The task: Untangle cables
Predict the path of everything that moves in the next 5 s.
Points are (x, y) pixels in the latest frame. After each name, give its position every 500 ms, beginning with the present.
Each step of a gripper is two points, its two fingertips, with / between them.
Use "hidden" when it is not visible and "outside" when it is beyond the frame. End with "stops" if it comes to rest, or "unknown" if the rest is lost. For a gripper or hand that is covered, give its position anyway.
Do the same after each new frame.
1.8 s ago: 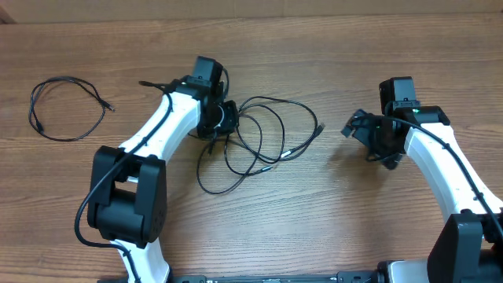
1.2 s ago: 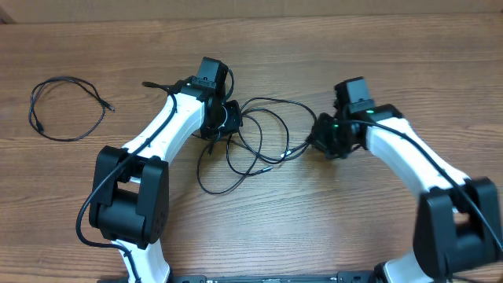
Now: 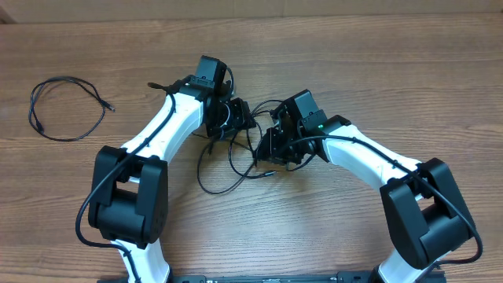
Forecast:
robot's left gripper: (236, 131)/(254, 124) (235, 129)/(254, 122) (242, 131)/(271, 126) (242, 121)/(274, 120) (235, 136)/(270, 141) (219, 138)/(255, 142) (216, 154)/(247, 157) (216, 158)/(242, 158) (223, 156)/(245, 152) (238, 150)/(241, 149) (241, 138)/(242, 138)
robot's right gripper: (257, 155)/(260, 156) (287, 139)/(296, 143) (297, 144)/(305, 149) (298, 148)/(308, 153) (299, 147)/(309, 153) (299, 147)/(309, 153) stops

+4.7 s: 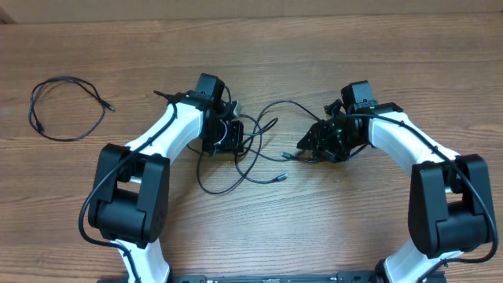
black cable with silver plugs: (279, 140) (278, 137) (277, 143) (277, 144) (277, 144) (277, 144) (277, 144) (282, 100) (227, 25) (136, 55) (102, 84)
black cable with black USB plug: (248, 153) (248, 153) (248, 153) (248, 153) (248, 153) (248, 153) (248, 153) (252, 146) (249, 141) stops
robot's left gripper: (241, 149)/(242, 149) (241, 141)/(241, 141) (225, 167)/(247, 167) (227, 137)/(252, 140) (245, 138)/(250, 139) (240, 128)/(255, 130) (247, 150)/(258, 152) (264, 90)/(264, 90) outside (80, 2)/(80, 2) (33, 75)/(62, 59)
robot's right gripper: (300, 147)/(312, 154) (302, 147)/(314, 154) (302, 149)/(315, 155) (302, 148)/(315, 155) (303, 148)/(317, 155) (307, 148)/(322, 154) (323, 141)/(338, 150) (337, 137)/(364, 156) stops

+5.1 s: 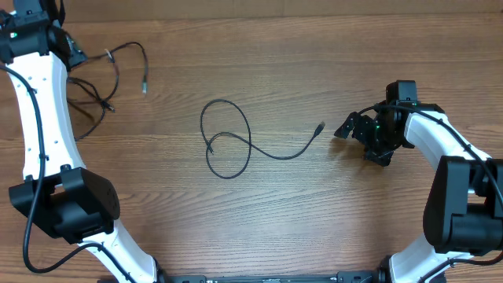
black cable with silver plugs: (97, 88) (91, 97) stops
black cable with black USB plug: (248, 140) (248, 140) (248, 140) (248, 140) (248, 140) (247, 139) (246, 138) (245, 137) (241, 136) (237, 135) hidden
robot's left gripper: (30, 80)/(68, 59) (130, 75)/(131, 74) (194, 114)/(205, 113) (226, 131)/(242, 134) (233, 133)/(261, 149) (222, 138)/(249, 156) (234, 146)/(235, 147) (215, 136)/(238, 152) (208, 123)/(236, 143) (208, 125)/(229, 139) (227, 125)/(227, 125)

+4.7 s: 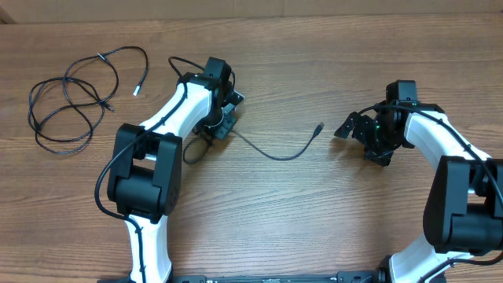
black cable with black USB plug: (235, 134) hidden hidden (129, 70) (108, 96) stops
robot's left gripper: (219, 133)/(220, 134) (228, 77)/(228, 77) (141, 22)/(141, 22) (93, 62)/(94, 62) (51, 91)/(72, 85) (82, 109)/(117, 91) (132, 140)/(158, 125) (159, 188)/(187, 172) (152, 208)/(183, 189) (151, 179)/(183, 168) (147, 173)/(180, 166)

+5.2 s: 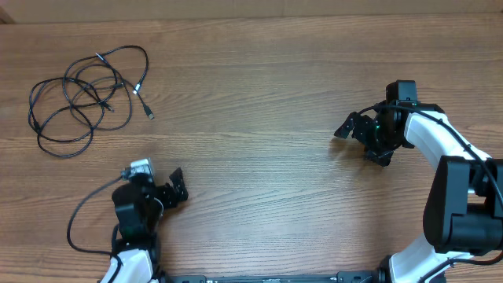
robot's left gripper: (146, 180)/(180, 172) (147, 198)/(180, 189) (143, 187)/(178, 179) (135, 171)/(174, 167) (134, 166)/(175, 165) stops

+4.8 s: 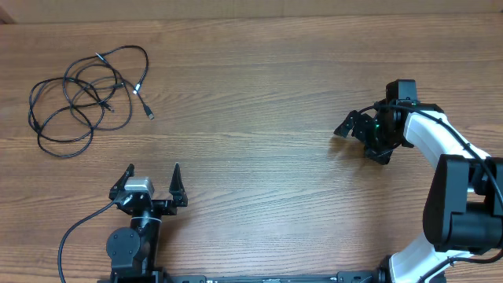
robot's right gripper: (337, 134)/(364, 153) (337, 133)/(364, 152) (337, 133)/(364, 152) (337, 132)/(364, 151) (358, 99)/(388, 116) (383, 105)/(419, 114) (382, 114)/(418, 123) (373, 147)/(407, 154) (353, 181)/(383, 189) (345, 195)/(374, 205) (356, 168)/(387, 167)

